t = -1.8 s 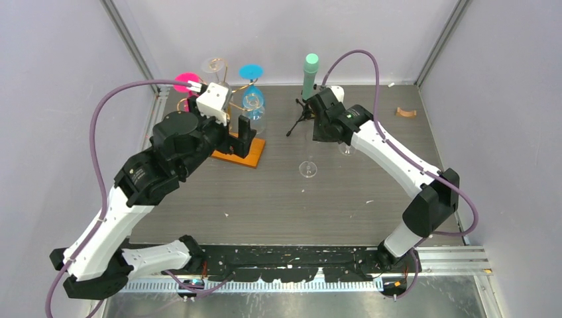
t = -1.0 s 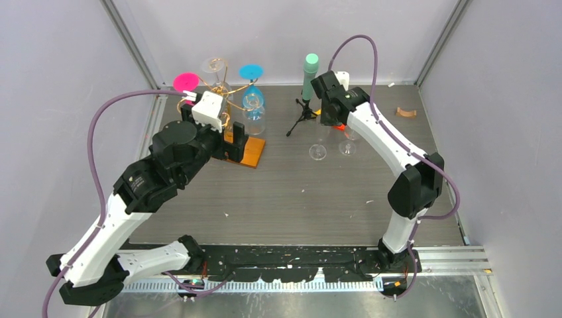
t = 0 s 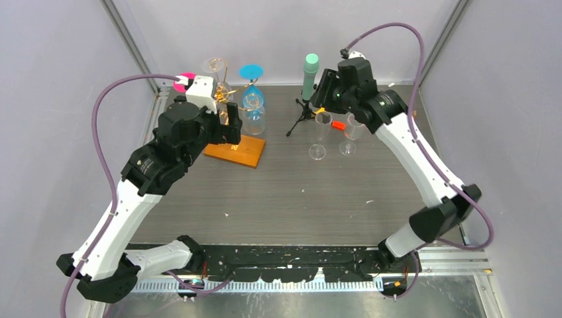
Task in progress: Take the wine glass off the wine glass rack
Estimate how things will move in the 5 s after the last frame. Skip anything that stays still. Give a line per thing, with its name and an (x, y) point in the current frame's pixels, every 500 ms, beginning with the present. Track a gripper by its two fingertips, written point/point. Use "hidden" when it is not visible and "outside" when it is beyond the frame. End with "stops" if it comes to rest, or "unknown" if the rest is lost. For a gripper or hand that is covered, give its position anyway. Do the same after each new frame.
robot's left gripper: (208, 116)/(240, 121) (213, 117)/(243, 122) (213, 119)/(243, 124) (213, 119)/(243, 124) (211, 120)/(241, 125) (208, 122)/(239, 127) (206, 123)/(237, 127) (206, 123)/(236, 128) stops
robot's right gripper: (312, 100)/(325, 103) (267, 95)/(276, 103) (259, 97)/(264, 104) (258, 100)/(260, 102) (259, 101)/(259, 101) (259, 101)/(260, 101) (260, 100)/(260, 101) (254, 100)/(255, 100) (247, 101)/(248, 102) (247, 94)/(247, 94) (254, 86)/(254, 86)

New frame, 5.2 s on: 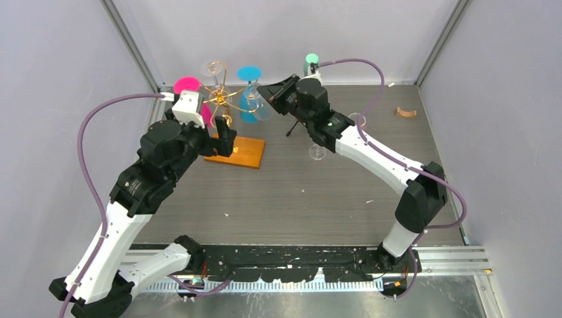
short-stemmed ribbed clear glass: (258, 103) (272, 98) (302, 100) (333, 100) (329, 101) (319, 100) (313, 111) (301, 132) (300, 140) (299, 147) (293, 146)
robot's left gripper: (203, 125)/(234, 130) (211, 127)/(241, 133) (253, 122)/(273, 123) (298, 107)/(302, 101) (317, 106)/(312, 101) (303, 102)/(302, 102) (300, 110)/(300, 110) (304, 133)/(304, 134) (306, 142)/(307, 143) (306, 152)/(307, 152) (300, 152)/(301, 152)
robot's right gripper: (260, 89)/(260, 89) (277, 84)/(277, 85) (314, 85)/(314, 85) (359, 93)/(359, 93) (352, 93)/(352, 94) (349, 92)/(349, 93) (353, 88)/(339, 101) (372, 123)/(375, 134) (365, 143)/(376, 154) (370, 150)/(382, 161) (371, 151)/(382, 162)

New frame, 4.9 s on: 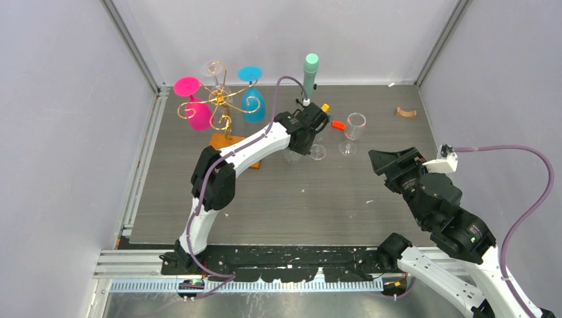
robot's left gripper: (300, 151)/(301, 152) (301, 147)/(301, 147) (298, 145)/(301, 145) (298, 136)/(307, 138) (292, 119)/(311, 122) (256, 93)/(286, 100) (182, 82)/(202, 72) (167, 95)/(175, 81) (173, 93)/(177, 82) (178, 87)/(179, 84) (179, 84)/(179, 84)
robot's right gripper: (371, 151)/(382, 162) (370, 152)/(382, 163) (371, 152)/(382, 163) (371, 152)/(382, 163) (369, 152)/(381, 163) (361, 153)/(373, 164) stops

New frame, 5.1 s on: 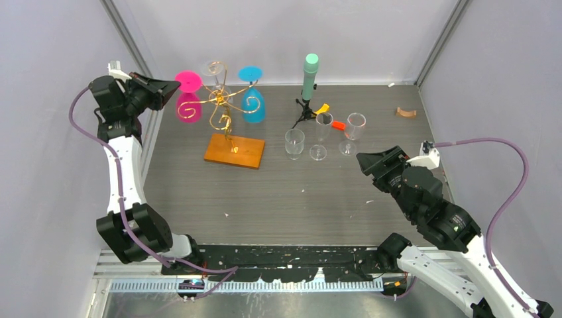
pink wine glass: (189, 97) (191, 91) (186, 90) (192, 92) (186, 100) (165, 95) (193, 61) (252, 77) (304, 91) (305, 96) (316, 100)
robot's left gripper: (178, 83)/(178, 83) (179, 78)/(179, 78) (174, 77)/(174, 77) (184, 77)/(184, 77) (178, 90)/(178, 89) (156, 79)/(156, 79) (173, 48)/(173, 48) (241, 52)/(241, 52) (267, 74)/(267, 74) (264, 79)/(263, 78) (273, 87)/(257, 71)
robot's right gripper: (358, 154)/(370, 165) (359, 154)/(370, 164) (359, 154)/(371, 164) (359, 154)/(371, 164) (358, 153)/(370, 164) (355, 152)/(368, 163) (351, 149)/(364, 161) (332, 134)/(344, 144) (325, 115)/(325, 120) (323, 115)/(319, 113) (326, 111)/(326, 111)

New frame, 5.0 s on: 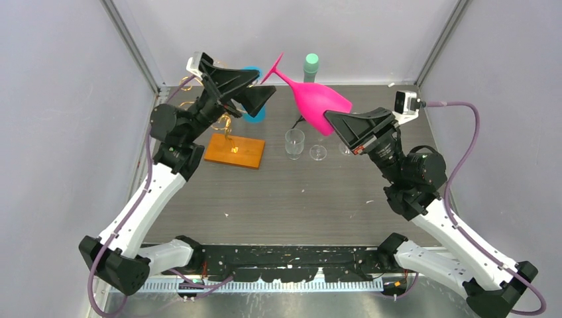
pink wine glass: (312, 99) (350, 111) (358, 149) (361, 165) stops
robot's left gripper: (273, 86)/(258, 71) (267, 110)/(270, 114) (250, 129)/(265, 142) (245, 130)/(262, 145) (240, 132)/(259, 146) (235, 112)/(257, 122) (227, 77)/(246, 72) (194, 68)/(208, 59) (193, 68)/(202, 57) (198, 67)/(206, 56) (205, 65)/(211, 56)
robot's right gripper: (327, 111)/(327, 111) (352, 121)/(352, 121) (344, 165)/(344, 165) (352, 165)/(352, 165) (350, 159)/(354, 159) (347, 143)/(358, 144) (354, 134)/(364, 136) (353, 141)/(362, 143) (351, 141)/(360, 144) stops

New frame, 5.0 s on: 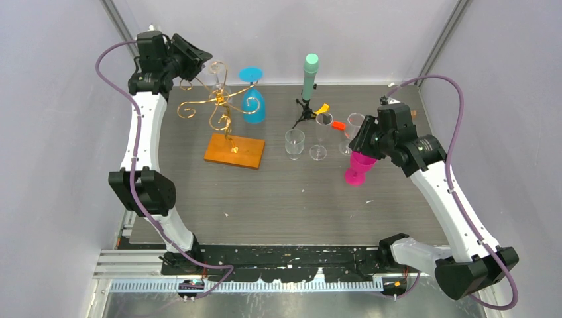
clear round wine glass: (217, 84) (216, 84) (215, 75) (219, 72) (223, 78) (215, 80) (191, 77) (172, 96) (168, 131) (187, 146) (205, 149)
robot's left gripper: (205, 65)/(211, 56) (208, 63)/(209, 62) (208, 56)/(208, 55) (208, 46)/(208, 46) (215, 51)/(215, 51) (211, 57)/(211, 57) (190, 52)/(190, 52) (151, 66)/(151, 66) (161, 109)/(161, 109) (173, 121)/(173, 120) (217, 133)/(217, 133)
robot's right gripper: (352, 145)/(360, 148) (352, 146)/(361, 149) (352, 146)/(360, 149) (351, 147)/(360, 150) (351, 147)/(361, 150) (351, 146)/(363, 150) (350, 146)/(364, 151) (350, 146)/(364, 151) (338, 152)/(350, 157) (320, 154)/(330, 156) (277, 170)/(286, 163)

